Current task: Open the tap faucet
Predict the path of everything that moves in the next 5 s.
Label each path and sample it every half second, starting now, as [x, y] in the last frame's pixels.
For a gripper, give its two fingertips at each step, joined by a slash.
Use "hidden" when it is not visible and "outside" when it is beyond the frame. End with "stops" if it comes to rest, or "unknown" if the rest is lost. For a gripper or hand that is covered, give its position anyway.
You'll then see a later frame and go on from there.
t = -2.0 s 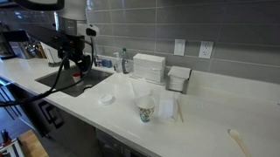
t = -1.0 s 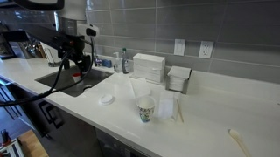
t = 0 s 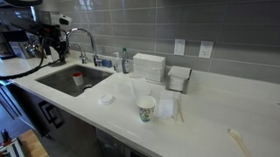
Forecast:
gripper: [63, 62]/[50, 56] [61, 50]/[53, 45] [81, 50]/[73, 47] [88, 53]/[81, 51] [89, 53]/[81, 51] [90, 53]/[83, 51] [94, 55]/[88, 54] [97, 57]/[94, 56] [98, 58]/[96, 58] [97, 58]/[97, 58] [95, 58]/[95, 57]

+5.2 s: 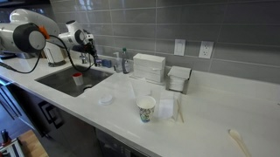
gripper: [95, 57]/[95, 57] [97, 57]/[97, 57] [98, 57]/[98, 57] [98, 57]/[98, 57] [99, 58]/[99, 58] [100, 58]/[99, 58] [100, 58]/[99, 58] [97, 55]/[97, 55] [97, 53]/[96, 53] [98, 52]/[98, 52] [101, 54]/[100, 54]

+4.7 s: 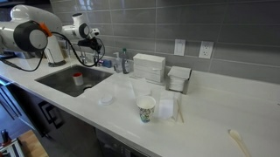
gripper: [100, 53]/[99, 53] [102, 54]/[101, 54] [102, 57]/[102, 57] [102, 59]/[101, 59] [101, 59]/[101, 59] [101, 58]/[101, 58] [99, 57]/[98, 57] [98, 57]/[97, 57] [93, 53]/[92, 53] [91, 47]/[87, 47] [86, 44]/[78, 43]

